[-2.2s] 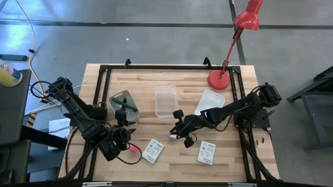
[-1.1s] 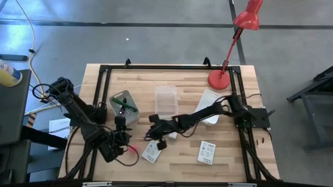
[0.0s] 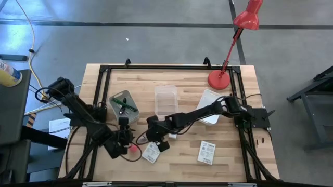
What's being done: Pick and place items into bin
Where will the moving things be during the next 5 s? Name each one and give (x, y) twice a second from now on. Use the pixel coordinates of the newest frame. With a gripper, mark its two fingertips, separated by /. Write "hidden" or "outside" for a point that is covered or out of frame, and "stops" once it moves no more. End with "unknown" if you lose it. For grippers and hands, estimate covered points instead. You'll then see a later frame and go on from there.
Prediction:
bunch of silver keys: (143, 138) (144, 137) (147, 134) (148, 133) (148, 132) (151, 133) (149, 129) (139, 116) (130, 109) hidden hidden
robot's left gripper: (135, 131)/(135, 137) (140, 131)/(140, 136) (143, 133)/(142, 139) (143, 135)/(143, 140) (143, 134)/(143, 137) (144, 135)/(144, 135) (144, 132)/(144, 132) (131, 116)/(131, 116) (121, 110)/(121, 111) (121, 107)/(121, 108) (122, 101)/(122, 107)
robot's right gripper: (151, 139)/(150, 137) (162, 131)/(161, 128) (193, 118)/(192, 115) (201, 120)/(200, 117) (201, 120)/(200, 117) (200, 120)/(200, 118) stops

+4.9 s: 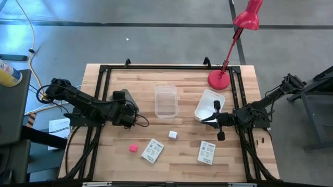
robot's left gripper: (122, 102)/(122, 107) (124, 98)/(124, 105) (132, 133)/(130, 138) (133, 141)/(130, 148) (136, 145)/(133, 153) (135, 143)/(132, 152) (136, 146)/(134, 153) (136, 147)/(134, 152) (136, 146)/(134, 152) (136, 147)/(134, 151) (136, 144)/(134, 149)
robot's right gripper: (201, 122)/(201, 122) (199, 119)/(199, 118) (196, 126)/(196, 125) stops

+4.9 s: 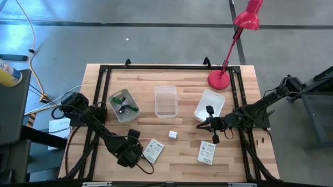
small pink block: hidden (150, 132) (161, 112) hidden hidden hidden hidden hidden hidden hidden hidden
robot's left gripper: (136, 146)/(134, 150) (148, 134)/(146, 139) (162, 108)/(160, 112) (171, 92)/(169, 97) (169, 88)/(168, 93) (170, 94)/(168, 98) (169, 94)/(168, 99) (167, 94)/(166, 99) (168, 92)/(166, 100) (171, 97)/(168, 104) (173, 115)/(168, 122)

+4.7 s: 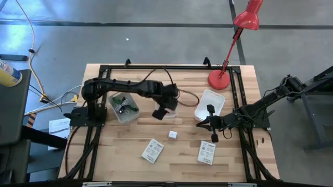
robot's left gripper: (173, 106)/(169, 113) (174, 119)/(169, 126) (177, 125)/(174, 133) (176, 131)/(172, 139) (176, 132)/(173, 140) (175, 132)/(172, 139) (173, 131)/(170, 138) stops

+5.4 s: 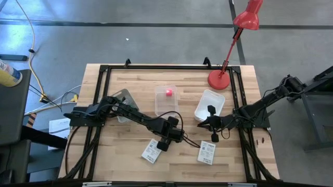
small white block: hidden hidden hidden hidden (178, 116) (179, 102) hidden hidden hidden hidden hidden
robot's left gripper: (173, 133)/(170, 138) (173, 131)/(171, 137) (173, 131)/(170, 136) (176, 123)/(173, 128) (172, 108)/(169, 113) (170, 90)/(168, 96) (172, 85)/(171, 91) (170, 88)/(169, 93) (170, 91)/(169, 96) (170, 90)/(169, 96) (171, 94)/(170, 99)

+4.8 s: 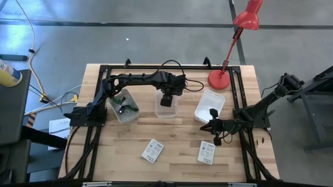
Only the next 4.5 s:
robot's left gripper: (171, 92)/(170, 97) (171, 94)/(170, 99) (171, 92)/(170, 97) (171, 91)/(170, 97) (171, 94)/(169, 103) (163, 97)/(160, 105) (171, 99)/(167, 107) (168, 128)/(161, 134) (171, 145)/(163, 151) (174, 142)/(167, 147)
robot's right gripper: (200, 129)/(200, 129) (200, 129)/(200, 129) (200, 129)/(200, 129) (200, 129)/(200, 128) (200, 129)/(200, 128) (200, 128)/(200, 128) (200, 128)/(200, 128) (200, 131)/(200, 131) (203, 139)/(203, 138) (211, 148)/(211, 147)

